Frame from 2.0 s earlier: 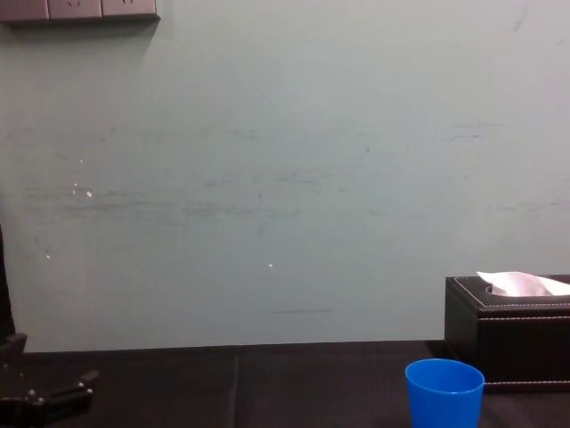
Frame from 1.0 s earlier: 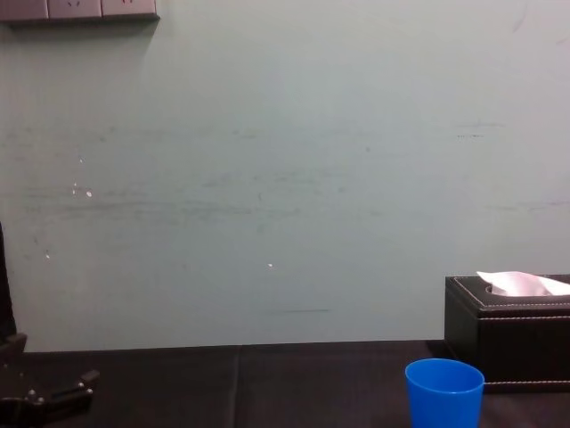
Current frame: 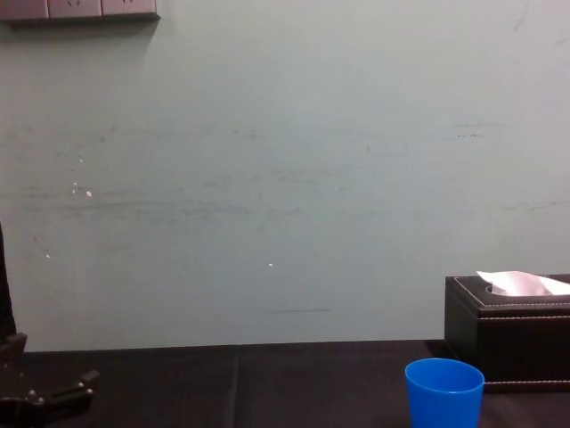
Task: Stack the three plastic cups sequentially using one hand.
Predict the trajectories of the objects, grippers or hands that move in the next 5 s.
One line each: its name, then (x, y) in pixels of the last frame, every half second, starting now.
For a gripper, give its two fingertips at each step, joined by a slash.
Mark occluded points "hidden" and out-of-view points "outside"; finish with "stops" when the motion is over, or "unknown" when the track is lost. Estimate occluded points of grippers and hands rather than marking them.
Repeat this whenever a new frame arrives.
purple plastic cup: hidden hidden hidden hidden (566, 416) (555, 362) (518, 313) (479, 309) (460, 313) (452, 323) (446, 334)
right gripper: outside outside outside outside outside (546, 381)/(563, 356) (479, 315)/(528, 294) (442, 311)/(490, 291) (423, 316)/(470, 296) (416, 326)/(463, 305) (411, 337)/(458, 316)

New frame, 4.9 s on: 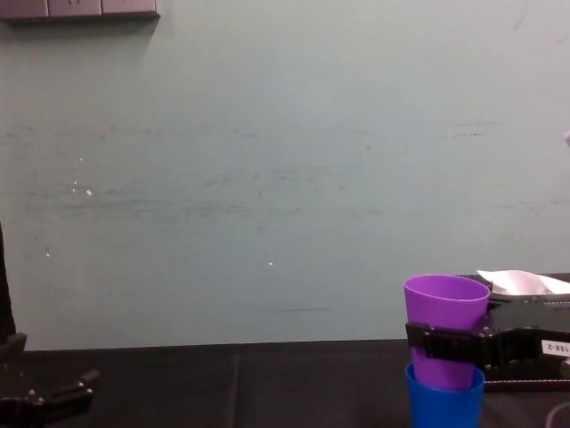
purple plastic cup: (446, 331) (447, 349) (446, 374) (445, 392) stops
right gripper: (411, 334)/(458, 313) (411, 344)/(460, 320) (409, 345)/(462, 317) (443, 350)/(487, 319) (532, 363)/(546, 332) outside outside outside outside outside outside

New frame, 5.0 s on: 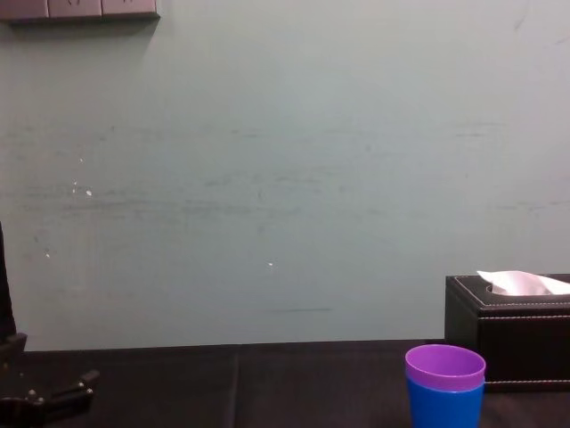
yellow-green plastic cup: hidden hidden hidden hidden (461, 297) (445, 291) (443, 307) (445, 322) (446, 350) (445, 383) (445, 383)
right gripper: outside outside outside outside (422, 307)/(474, 284) (409, 299)/(457, 279) (408, 314)/(455, 294) (410, 330)/(457, 309) (409, 340)/(459, 314) (428, 345)/(482, 314) (482, 352)/(536, 322)

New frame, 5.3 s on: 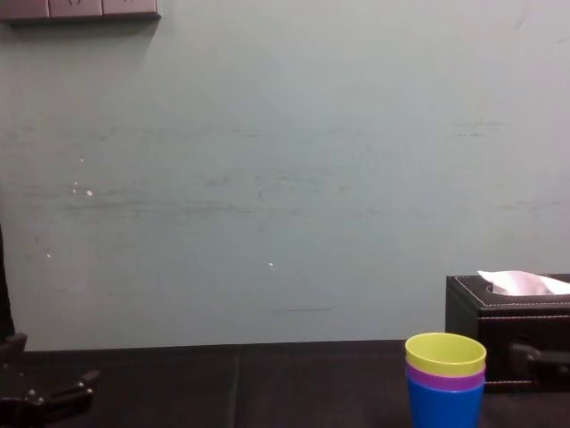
right gripper: (514, 356)/(568, 327) (537, 403)/(568, 373) stops

